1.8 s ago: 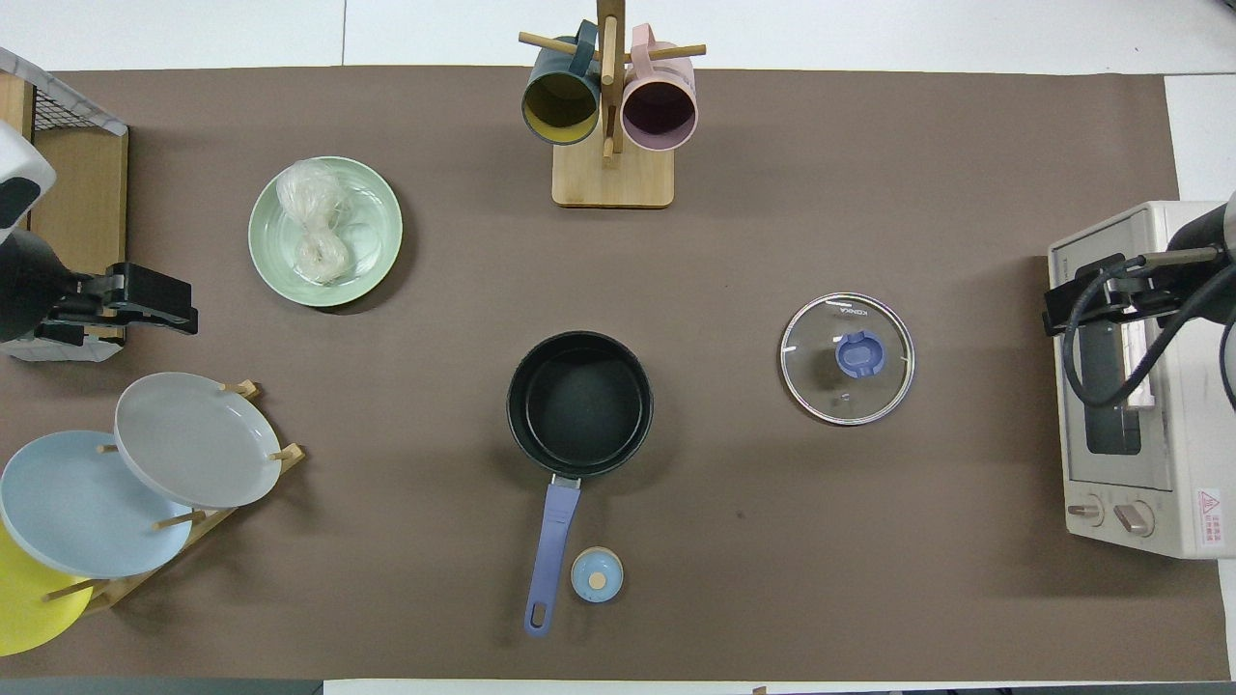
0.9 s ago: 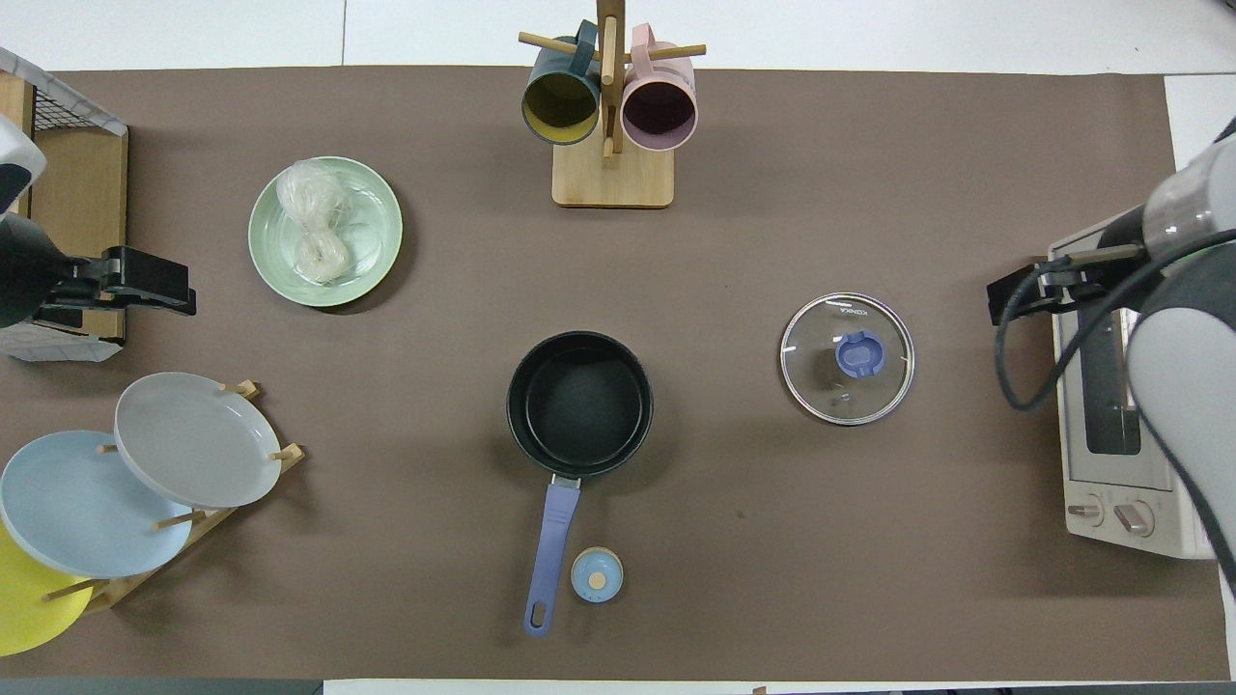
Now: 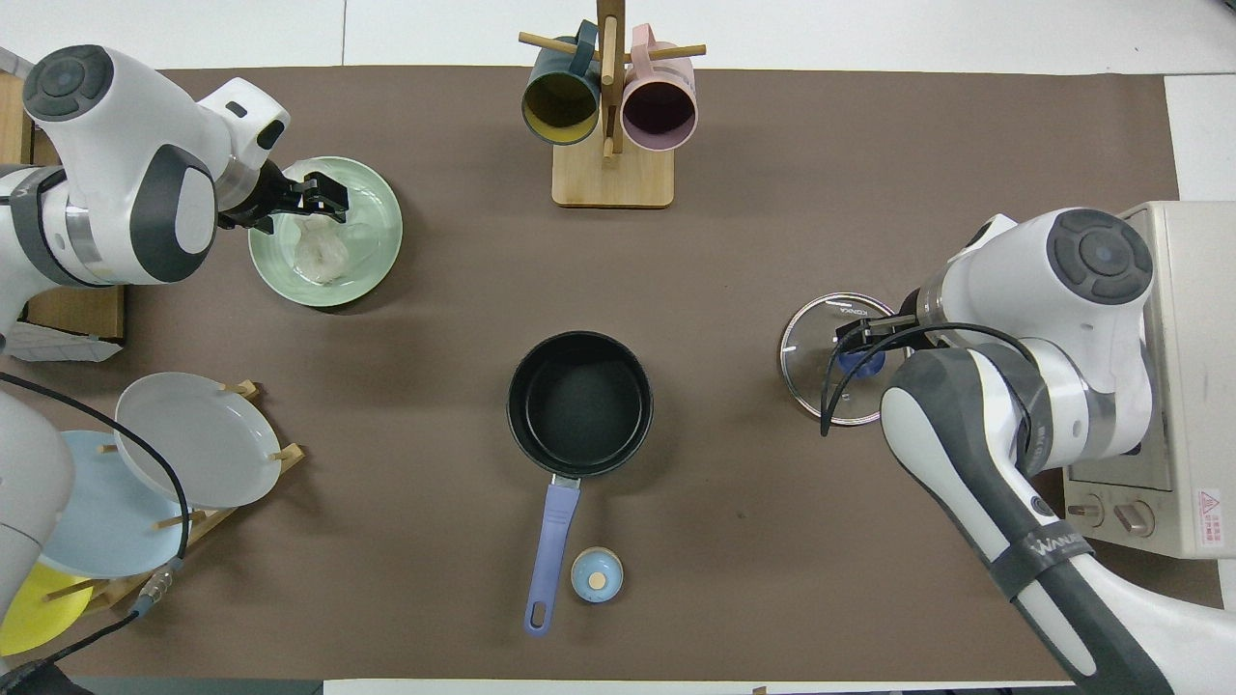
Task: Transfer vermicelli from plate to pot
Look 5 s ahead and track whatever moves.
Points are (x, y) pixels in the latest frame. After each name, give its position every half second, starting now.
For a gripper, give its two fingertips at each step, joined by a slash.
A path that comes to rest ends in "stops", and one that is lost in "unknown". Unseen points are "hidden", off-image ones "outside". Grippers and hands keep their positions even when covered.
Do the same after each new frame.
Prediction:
white vermicelli bundle: (315, 222) (315, 222) (309, 217) (332, 231) (466, 333) (582, 420) (593, 417) (586, 408) (579, 403) (575, 402) hidden
glass lid with blue knob: (846, 359) (846, 359) (846, 359) (846, 359) (846, 359) (846, 354) (844, 342) (832, 333) (778, 326) (673, 344) (605, 375)
robot's left gripper: (340, 215)/(273, 226) (347, 223)/(286, 231) (327, 220)/(307, 222) (346, 231)/(321, 239) (548, 390)/(521, 396) (602, 424)/(580, 430) (599, 404)/(579, 408) (591, 386)/(566, 392) (476, 290)/(395, 315) (249, 305)/(154, 313) (219, 323)/(121, 331)
robot's right gripper: (927, 335)/(854, 343) (903, 355)/(834, 365) (899, 354)/(831, 367) (891, 355)/(832, 367) (883, 356)/(837, 366) (884, 348)/(838, 359) (884, 338)/(836, 350) (866, 324)/(818, 338) (820, 321)/(766, 331) (677, 358)/(620, 359) (609, 398)/(554, 396)

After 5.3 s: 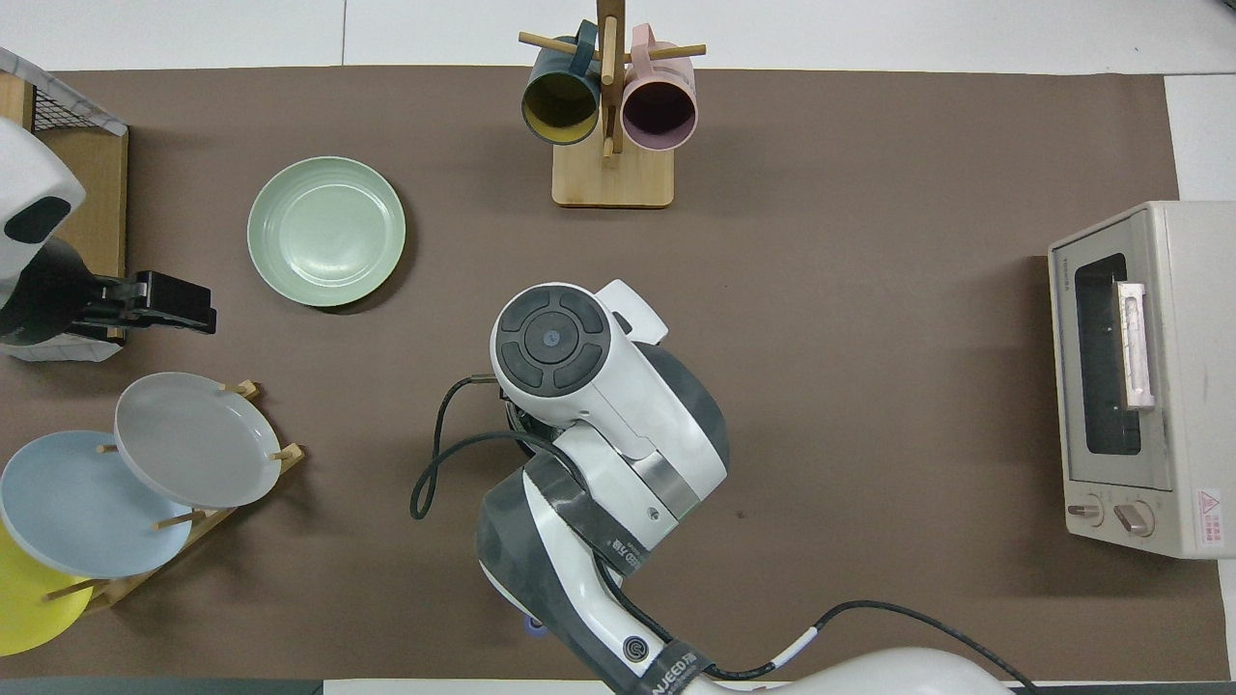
robot's left gripper: (190, 307)/(80, 310) (214, 316)/(108, 318) (219, 304)/(115, 307) (218, 303)/(114, 306) (220, 303)/(118, 307) (223, 303)/(121, 307) (222, 303)/(120, 307) (210, 301)/(109, 307) stops
robot's right gripper: (611, 395)/(557, 393) (608, 400)/(555, 397) (607, 401)/(554, 398) (606, 406)/(553, 401) (616, 410)/(563, 404) (613, 411)/(560, 403) (608, 416)/(555, 408) (608, 415)/(552, 406) (667, 364)/(588, 354) (913, 296)/(818, 294) (1142, 304)/(1033, 313)

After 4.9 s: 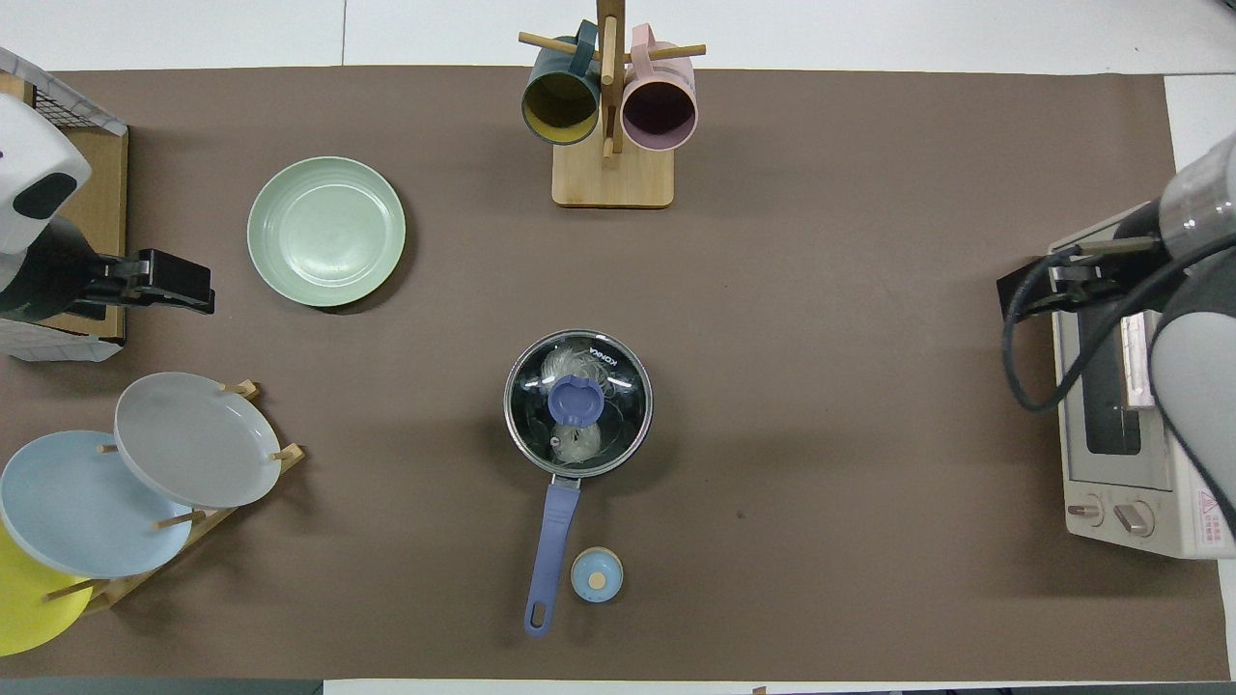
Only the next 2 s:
robot's right gripper: (1119, 303)/(1010, 310) (1154, 326)/(1047, 335) (1153, 332)/(1048, 341) (1178, 334)/(1071, 338) (1174, 333)/(1068, 338)

